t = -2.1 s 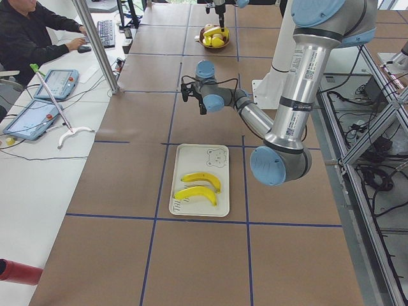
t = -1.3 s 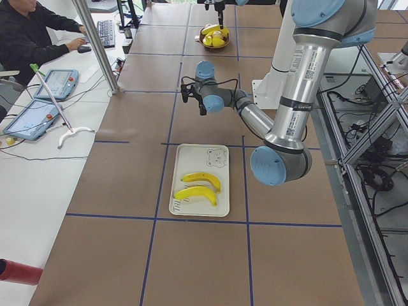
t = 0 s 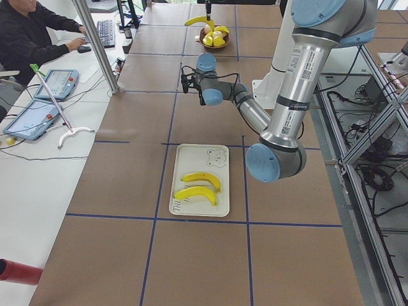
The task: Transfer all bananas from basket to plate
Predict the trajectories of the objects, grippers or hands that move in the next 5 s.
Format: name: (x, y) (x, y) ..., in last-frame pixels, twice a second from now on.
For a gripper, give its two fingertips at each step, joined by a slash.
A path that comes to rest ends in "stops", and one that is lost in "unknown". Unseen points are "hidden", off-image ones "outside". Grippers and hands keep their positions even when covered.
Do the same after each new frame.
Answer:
yellow banana: (200, 21) (203, 33) (206, 45) (211, 54) (216, 56) (217, 57) (216, 56) (216, 56) (212, 67) (204, 90) (200, 117)
robot's left gripper: (201, 105)/(199, 90) (201, 86)/(198, 69) (201, 72)/(196, 55) (200, 67)/(195, 50) (205, 65)/(201, 49) (212, 63)/(208, 47) (212, 58)/(210, 52) (211, 58)/(209, 52) (204, 66)/(202, 61) (197, 102)/(195, 97) (198, 141)/(197, 137)
robot's right gripper: (210, 21)/(209, 21) (208, 36)/(208, 36) (214, 47)/(214, 46) (222, 54)/(221, 54) (225, 57)/(224, 57) (226, 58)/(225, 58) (227, 57)/(225, 57) (228, 53)/(226, 54) (227, 50)/(225, 51) (220, 48)/(218, 48) (218, 48)/(217, 48)

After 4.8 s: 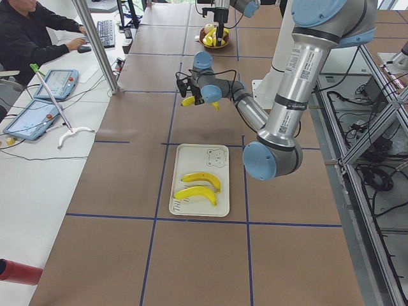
yellow banana: (200, 101) (199, 133) (198, 163) stops
robot's left gripper: (197, 124)/(196, 120) (197, 152)/(196, 148) (194, 167)/(192, 162) (195, 162)/(193, 148) (195, 138)/(192, 123) (193, 125)/(189, 110) (193, 122)/(189, 107) (195, 120)/(191, 106) stops
robot's right gripper: (218, 48)/(217, 48) (217, 48)/(216, 48) (217, 48)/(216, 48) (216, 45)/(216, 45) (215, 38)/(216, 35) (216, 26)/(217, 23) (215, 23)/(217, 21) (216, 25)/(218, 22) (219, 29)/(221, 26) stops

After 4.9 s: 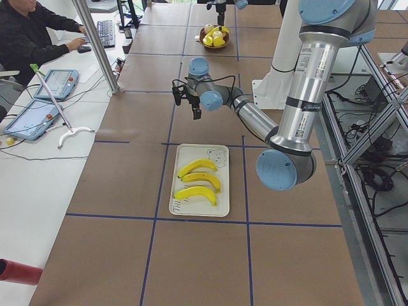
yellow banana: (219, 30) (219, 30) (213, 26) (207, 22) (201, 20) (193, 36) (199, 47) (205, 58) (207, 62) stops
robot's left gripper: (195, 119)/(191, 105) (195, 119)/(191, 105) (195, 120)/(191, 105) (195, 119)/(191, 105) (194, 114)/(190, 100) (195, 99)/(190, 84) (199, 87)/(192, 72) (204, 77)/(198, 63) (204, 72)/(198, 57) (205, 71)/(199, 57) (205, 68)/(201, 58)
robot's right gripper: (221, 32)/(223, 28) (222, 32)/(223, 30) (222, 31)/(223, 30) (218, 22)/(219, 21) (208, 20)/(209, 19) (200, 40)/(200, 39) (206, 57)/(207, 55) (213, 62)/(213, 60) stops

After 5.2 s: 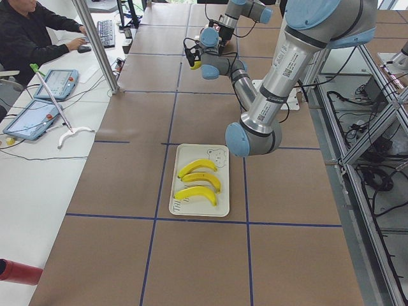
yellow banana: (207, 64) (205, 74) (203, 83) (201, 98) (197, 120) (197, 138) (199, 152) (199, 155) stops
robot's left gripper: (205, 67)/(202, 60) (205, 67)/(202, 61) (201, 77)/(199, 71) (198, 101)/(195, 96) (194, 127)/(193, 122) (195, 143)/(194, 137) (196, 150)/(195, 144) (196, 149)/(194, 136) (187, 145)/(187, 131) (164, 168)/(169, 153) (160, 201)/(166, 180)
robot's right gripper: (216, 63)/(216, 61) (218, 60)/(218, 56) (220, 55)/(219, 51) (221, 52)/(220, 49) (220, 53)/(219, 49) (220, 53)/(219, 50) (220, 53)/(219, 50) (219, 52)/(218, 49) (206, 41)/(205, 35) (192, 22)/(191, 16) (194, 2)/outside

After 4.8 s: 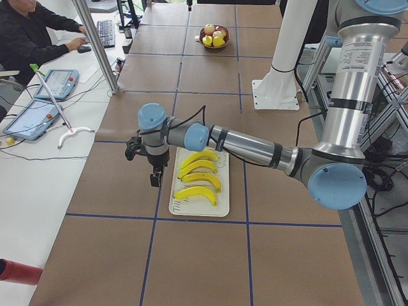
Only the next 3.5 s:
robot's left gripper: (159, 189)/(165, 169) (166, 209)/(170, 186) (173, 219)/(176, 196) (177, 223)/(179, 199) stops
robot's right gripper: (191, 11)/(189, 5) outside (202, 1)/outside (206, 2)/outside (207, 2)/outside outside stops

